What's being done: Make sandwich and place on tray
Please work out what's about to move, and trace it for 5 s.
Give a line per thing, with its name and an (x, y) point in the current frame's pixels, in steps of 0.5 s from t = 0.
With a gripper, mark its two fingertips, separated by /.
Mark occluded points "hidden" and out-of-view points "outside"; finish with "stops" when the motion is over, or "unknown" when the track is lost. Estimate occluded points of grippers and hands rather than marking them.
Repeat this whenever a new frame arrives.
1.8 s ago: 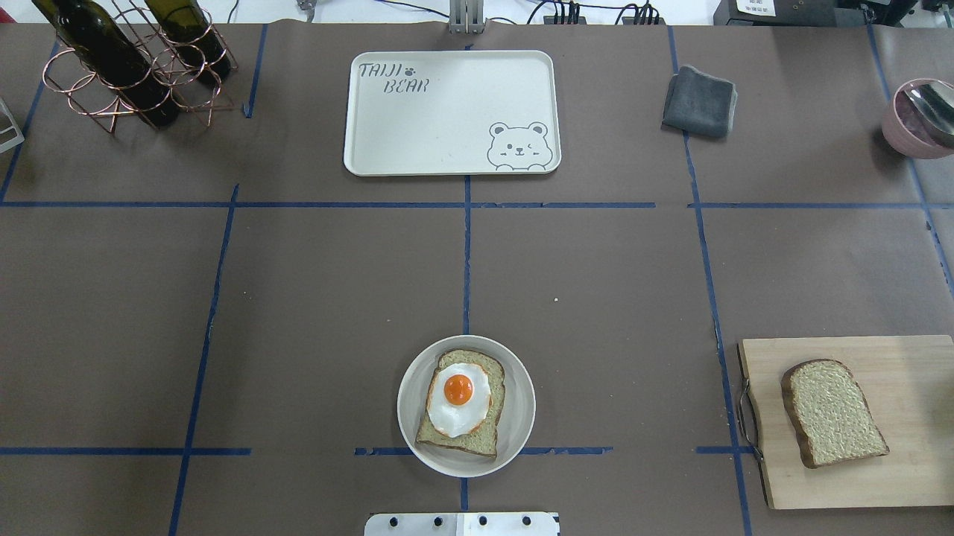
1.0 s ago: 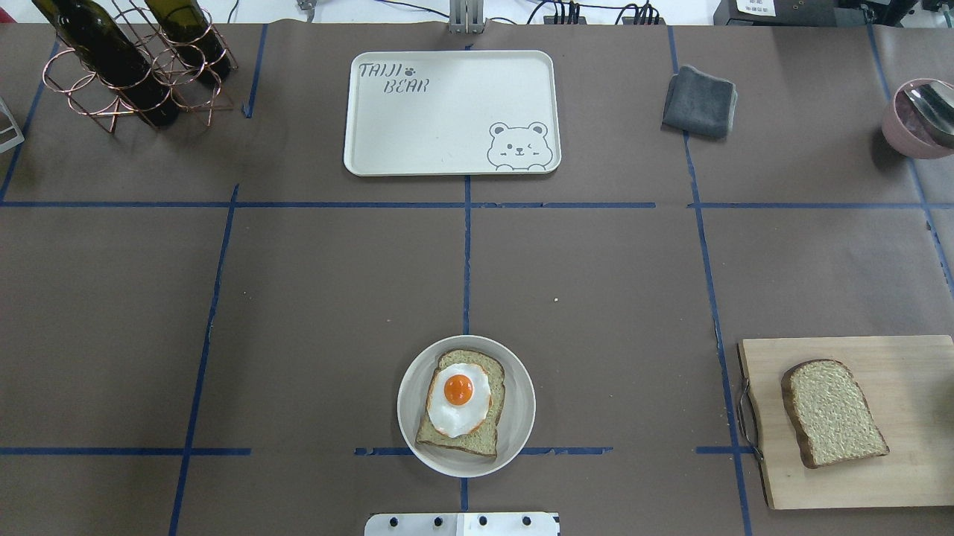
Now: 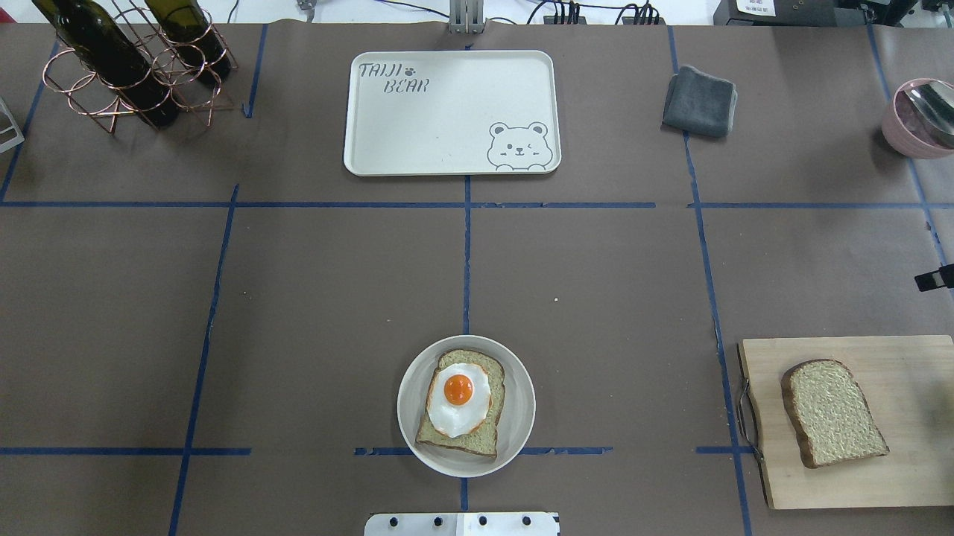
plain bread slice: (833, 414) (833, 414) (833, 414) (833, 414) (833, 414) (833, 414) (833, 414) (821, 412) (789, 405) (677, 362) (552, 359)
robot's right gripper: (919, 286)/outside (864, 348)/(906, 341) (841, 372)/(879, 365) (838, 383)/(865, 377) (845, 387)/(866, 382) (842, 393)/(862, 388) (848, 392)/(852, 391) (846, 395)/(849, 394) (814, 383)/(815, 382) (693, 338)/(695, 338) (564, 346)/(567, 347)

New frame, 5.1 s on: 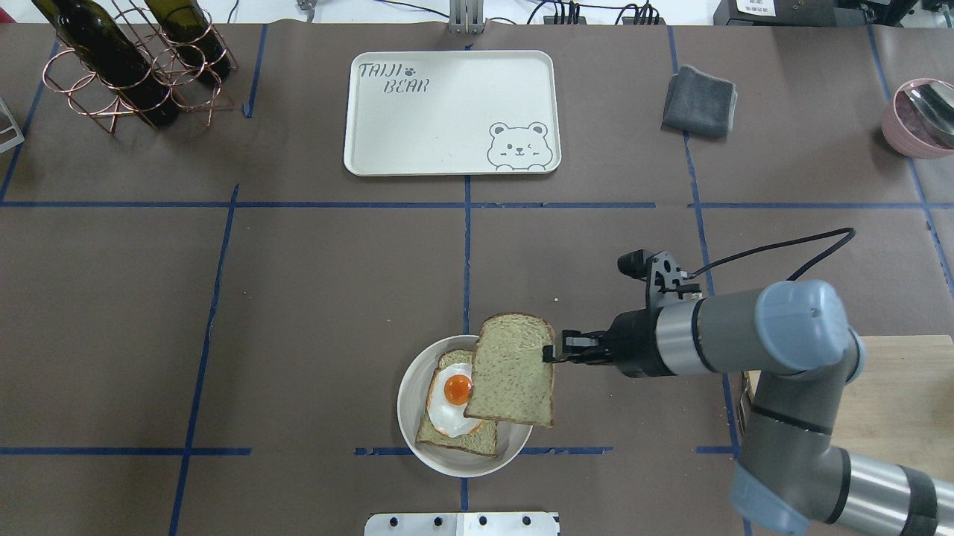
plain bread slice: (513, 371) (478, 395) (463, 407) stops
robot's left gripper: outside outside outside outside outside outside outside (21, 175)/(55, 198) (181, 270)/(223, 280) (298, 352)/(342, 355) (364, 374)/(401, 373)
robot's right gripper: (549, 354)/(551, 354) (500, 392)/(503, 392) (496, 395)/(506, 397) (500, 359)/(543, 369) (554, 301)/(606, 310) (683, 248)/(734, 245) (887, 239)/(935, 223) outside outside stops

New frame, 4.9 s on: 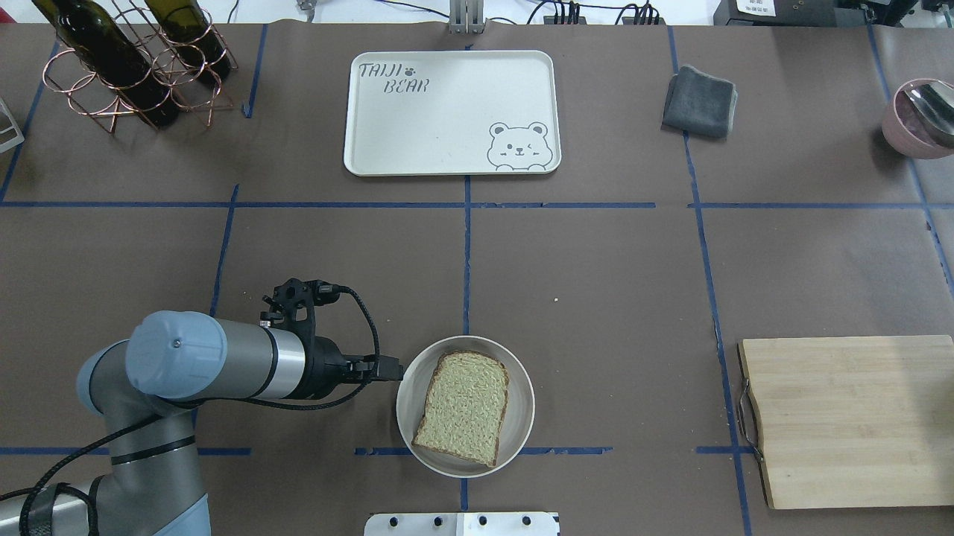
plain bread slice: (462, 408) (463, 407) (466, 402) (469, 398) (463, 363) (448, 271) (450, 191) (453, 120) (458, 94) (464, 100) (470, 106)
round white plate: (465, 406) (465, 406) (467, 405) (470, 404) (465, 368) (448, 274) (449, 194) (451, 125) (453, 101) (456, 107) (459, 114)
bread slice with egg topping: hidden hidden hidden (466, 399) (460, 366) (445, 275) (446, 196) (449, 127) (452, 102) (455, 109) (459, 115)
robot's left gripper: (360, 372)/(398, 371) (386, 386)/(411, 386) (395, 396)/(413, 395) (406, 396)/(408, 396) (405, 377)/(407, 377) (384, 278)/(386, 278) (383, 174)/(385, 174) (395, 106)/(397, 106) (401, 103)/(403, 103) (396, 110)/(423, 105) (357, 101)/(406, 96)

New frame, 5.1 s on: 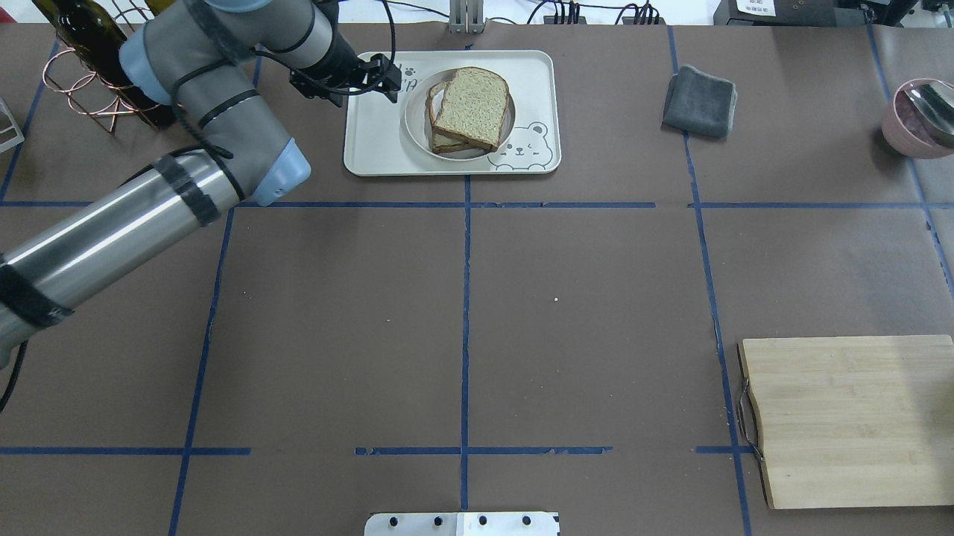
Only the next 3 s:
robot's left gripper: (344, 101)/(393, 99) (205, 119)/(257, 132) outside/(17, 177) outside outside outside outside

